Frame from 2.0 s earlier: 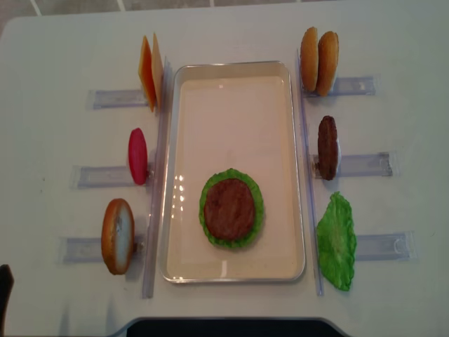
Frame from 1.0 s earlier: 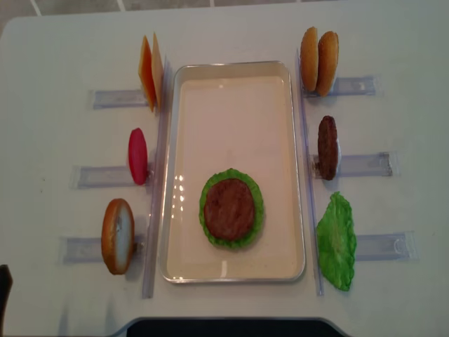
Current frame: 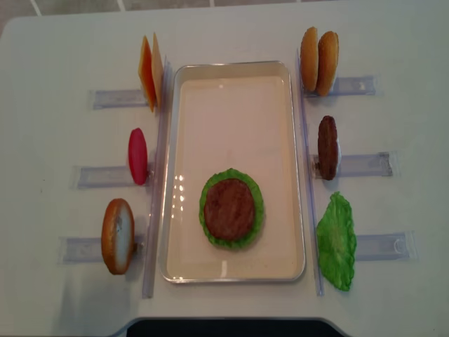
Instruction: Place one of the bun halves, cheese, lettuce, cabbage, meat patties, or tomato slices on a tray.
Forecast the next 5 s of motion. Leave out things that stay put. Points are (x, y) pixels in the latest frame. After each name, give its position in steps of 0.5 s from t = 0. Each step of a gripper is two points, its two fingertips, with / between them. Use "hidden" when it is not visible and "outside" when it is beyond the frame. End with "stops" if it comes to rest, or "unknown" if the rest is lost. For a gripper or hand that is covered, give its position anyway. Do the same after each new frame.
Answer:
black gripper: outside (16, 172)/(0, 177) (38, 122)/(7, 128) (60, 72)/(15, 80) (79, 46)/(38, 54) (94, 36)/(57, 45) (104, 36)/(67, 47) (133, 38)/(97, 48) (163, 40)/(126, 49) (170, 45)/(133, 54) (177, 49)/(142, 59)

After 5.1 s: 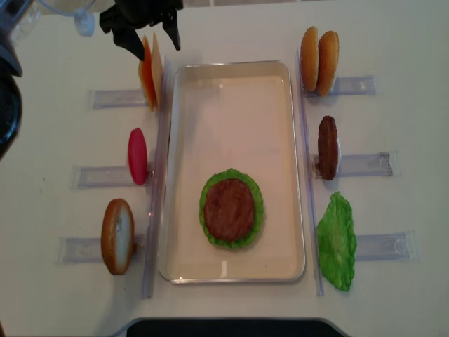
orange cheese slice: (157, 71) (157, 71) (157, 71) (157, 71) (158, 68) (185, 33) (223, 46) (228, 115) (234, 179) (234, 189) (235, 199)
black gripper: (178, 49)/(143, 60) (180, 54)/(145, 63) (178, 58)/(147, 66) (169, 63)/(151, 67) (163, 64)/(157, 64) (182, 27)/(176, 28) (218, 35)/(212, 37) (222, 107)/(216, 109) (225, 174)/(221, 176) (226, 184)/(222, 186) (227, 194)/(222, 196)

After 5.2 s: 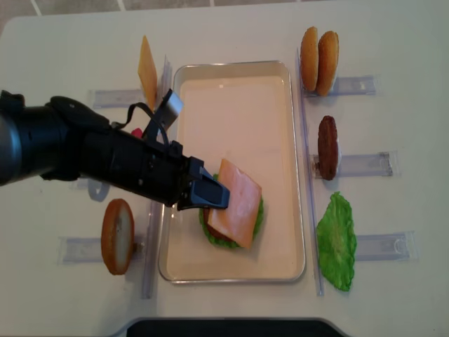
orange cheese slice: (235, 204) (230, 206) (228, 206) (226, 202) (225, 204) (224, 208) stops
black gripper: (227, 199)/(222, 201) (223, 202)/(218, 204) (220, 202)/(215, 204) (218, 198)/(213, 200) (218, 200)/(207, 203) (215, 188)/(193, 195) (194, 151)/(167, 155) (120, 85)/(85, 86) (62, 67)/(21, 66) (34, 79)/(0, 77) (27, 143)/(0, 143)

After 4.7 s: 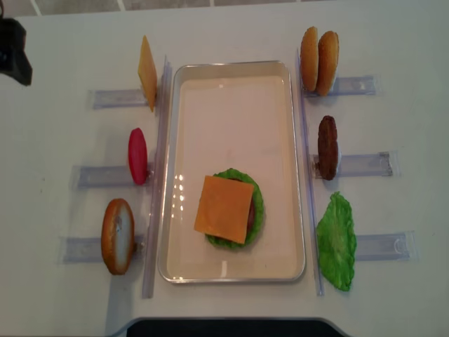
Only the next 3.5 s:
black gripper: (29, 84)/(0, 82) (25, 175)/(0, 176) (26, 243)/(0, 246) (30, 262)/(0, 265) (17, 263)/(0, 266) (15, 264)/(0, 267) (13, 265)/(0, 268) (11, 266)/(0, 269)

